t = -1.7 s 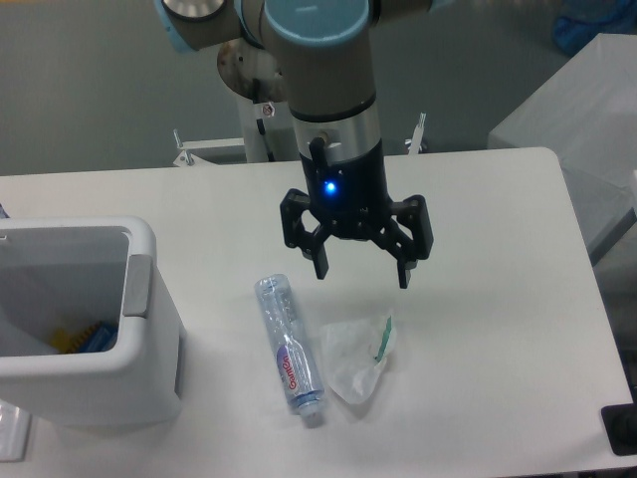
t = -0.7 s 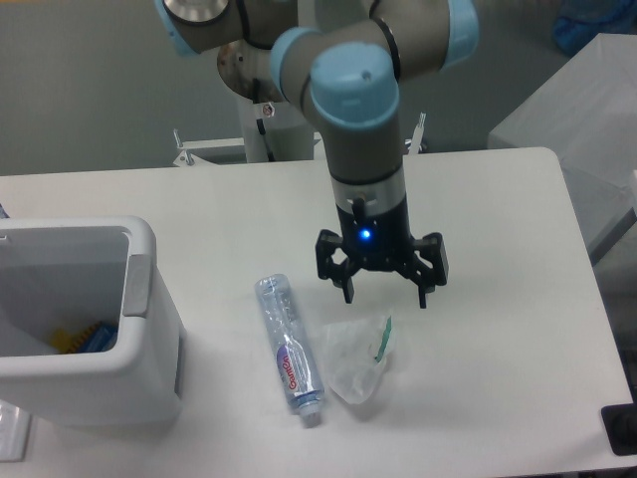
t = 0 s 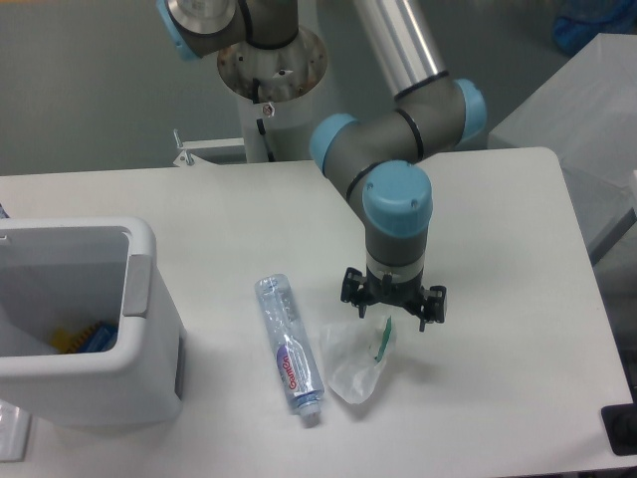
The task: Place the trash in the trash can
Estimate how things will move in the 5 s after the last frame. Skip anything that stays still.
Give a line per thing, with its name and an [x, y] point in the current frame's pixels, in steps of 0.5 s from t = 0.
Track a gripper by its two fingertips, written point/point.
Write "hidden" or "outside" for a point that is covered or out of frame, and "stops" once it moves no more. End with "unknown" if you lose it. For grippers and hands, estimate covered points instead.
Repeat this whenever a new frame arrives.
clear plastic bag with green strip: [357, 357] [357, 357] [355, 350] [384, 363] [342, 346] [237, 315] [122, 291] [50, 296] [77, 332] stops
gripper: [422, 327]/[367, 314] [415, 336]/[362, 323] [391, 334]/[386, 333] [422, 350]/[422, 350] [417, 342]/[416, 342] [202, 274]/[200, 274] [61, 253]/[57, 252] [81, 266]/[32, 247] [104, 254]/[27, 227] [293, 309]/[218, 314] [337, 359]/[277, 372]

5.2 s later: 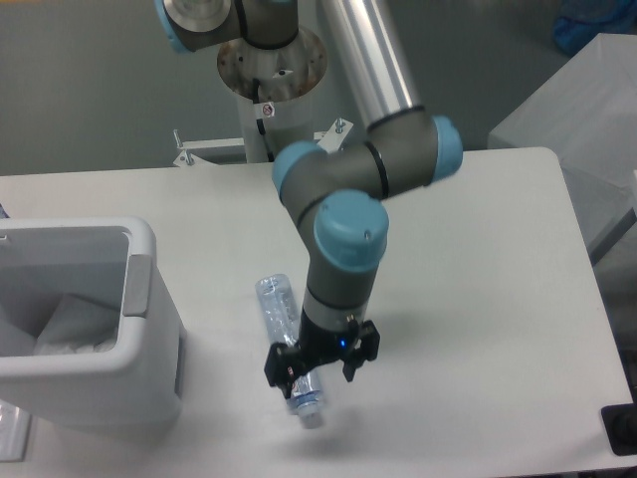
clear plastic water bottle: [290, 346] [290, 346] [290, 346] [290, 346] [289, 346] [290, 347] [307, 349] [275, 336] [218, 317] [62, 298] [46, 288]
gripper: [348, 378]/[291, 394] [351, 396]/[297, 413] [348, 411]/[297, 427] [338, 412]/[294, 426] [332, 415]/[302, 424] [326, 417]/[308, 422] [340, 422]/[319, 428] [369, 418]/[339, 423] [274, 363]/[233, 362] [20, 314]/outside outside

